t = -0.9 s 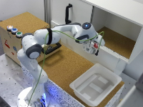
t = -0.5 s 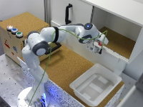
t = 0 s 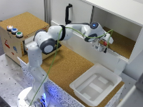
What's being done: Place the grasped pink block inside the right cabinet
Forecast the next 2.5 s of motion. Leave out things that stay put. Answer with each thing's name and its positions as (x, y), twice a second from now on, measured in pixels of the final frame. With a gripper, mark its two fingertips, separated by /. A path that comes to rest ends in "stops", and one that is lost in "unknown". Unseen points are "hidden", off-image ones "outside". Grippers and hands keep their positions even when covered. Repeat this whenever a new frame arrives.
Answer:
pinkish-red block: (105, 43) (107, 44) stops
gripper: (107, 41)/(104, 40) (109, 41)/(107, 40) (109, 39)/(102, 36) (101, 43)/(94, 40) (89, 46)/(81, 43) (71, 39)/(63, 38)

